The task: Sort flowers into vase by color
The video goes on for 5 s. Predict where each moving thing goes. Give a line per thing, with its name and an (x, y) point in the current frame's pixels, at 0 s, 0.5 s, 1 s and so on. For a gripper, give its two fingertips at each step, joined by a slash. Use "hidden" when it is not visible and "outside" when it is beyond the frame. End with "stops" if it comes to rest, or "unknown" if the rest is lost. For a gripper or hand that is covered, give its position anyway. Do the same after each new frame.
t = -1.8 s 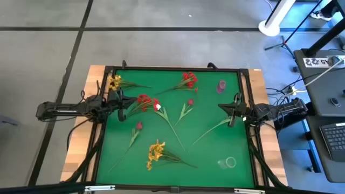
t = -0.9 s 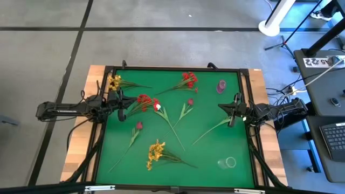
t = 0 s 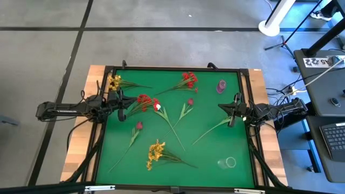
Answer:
robot's right gripper: (218, 105)/(218, 105) (218, 105)/(218, 105) (218, 105)/(218, 105) (218, 106)/(218, 106) (223, 103)/(223, 103) (218, 101)/(218, 101) (196, 113)/(196, 113) (184, 126)/(186, 120) (174, 123)/(176, 117) (170, 124)/(172, 118) (170, 125)/(172, 119)

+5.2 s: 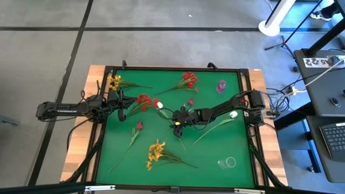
white tulip: (170, 123) (171, 123) (171, 122) (178, 110) (191, 89) (205, 74) (219, 63) (230, 54) (226, 54) (223, 56) (222, 56)
white tulip: (218, 125) (218, 125) (219, 118) stops
robot's right gripper: (170, 126)/(172, 120) (171, 124)/(172, 121) (172, 123)/(172, 123) (168, 118)/(168, 118) (184, 95)/(184, 95) (218, 75)/(218, 75) (228, 62)/(228, 62) (231, 58)/(231, 58) (225, 57)/(225, 57) (223, 58)/(223, 58) (223, 59)/(223, 59)

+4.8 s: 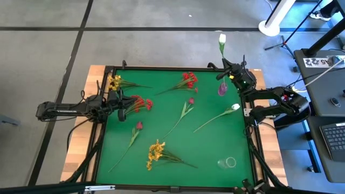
robot's right gripper: (223, 58)/(223, 58) (223, 59)/(223, 59) (221, 60)/(223, 59) (221, 59)/(224, 58) (226, 59)/(228, 58) (228, 54)/(231, 53) (223, 58)/(232, 56) (222, 57)/(230, 56) (221, 58)/(227, 58) (223, 57)/(225, 56) (225, 55)/(225, 55)

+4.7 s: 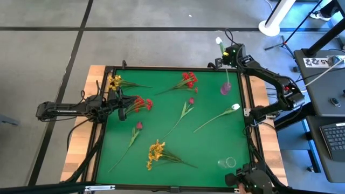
white tulip: (224, 58) (226, 59) (229, 61) (231, 63) (229, 62) (227, 60) (225, 58) (224, 58) (223, 61) stops
purple glass vase: (226, 88) (228, 89) (231, 91) (233, 92) (230, 91) (228, 90) (225, 87) stops
robot's right gripper: (224, 56)/(224, 56) (227, 57)/(227, 57) (232, 59)/(232, 59) (229, 64)/(229, 64) (229, 62)/(229, 62) (225, 61)/(225, 61) (223, 58)/(223, 58) (222, 57)/(222, 57) (220, 63)/(221, 62) (219, 66)/(224, 64) (225, 67)/(233, 63)

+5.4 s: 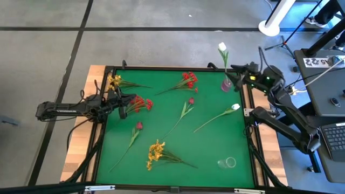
red flower bunch: (183, 84) (183, 84) (183, 84) (183, 84) (183, 84) (183, 84) (183, 84) (183, 84) (183, 83) (186, 80) (192, 74)
robot's left gripper: (137, 95)/(137, 95) (142, 96)/(142, 96) (154, 91)/(155, 94) (145, 81)/(149, 85) (144, 77)/(148, 81) (150, 84)/(153, 88) (164, 84)/(166, 88) (169, 87)/(172, 91) (165, 88)/(167, 91) (166, 92)/(166, 92) (172, 79)/(172, 79)
robot's right gripper: (226, 73)/(231, 66) (229, 77)/(232, 69) (238, 78)/(239, 70) (232, 76)/(234, 67) (212, 69)/(217, 59) (205, 89)/(208, 78) (200, 92)/(204, 82) (199, 93)/(203, 82) (199, 93)/(203, 82) (199, 94)/(203, 83) (213, 87)/(216, 75)

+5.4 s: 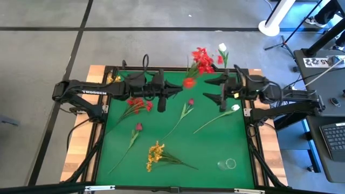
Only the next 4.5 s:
red flower bunch: (196, 70) (198, 71) (199, 73) (201, 74) (215, 86) (229, 97) (239, 120) (246, 139) (242, 144) (239, 144)
robot's left gripper: (182, 89)/(182, 89) (183, 96)/(183, 97) (183, 96)/(183, 97) (180, 95)/(180, 98) (171, 91)/(171, 96) (171, 93)/(172, 97) (170, 89)/(171, 93) (169, 90)/(171, 94) stops
robot's right gripper: (203, 93)/(204, 82) (190, 91)/(191, 79) (189, 88)/(189, 85) (195, 85)/(195, 85) (220, 85)/(220, 85) (226, 113)/(226, 113) (231, 132)/(231, 132) (242, 148)/(242, 148) (236, 156)/(236, 156) (237, 154)/(237, 154)

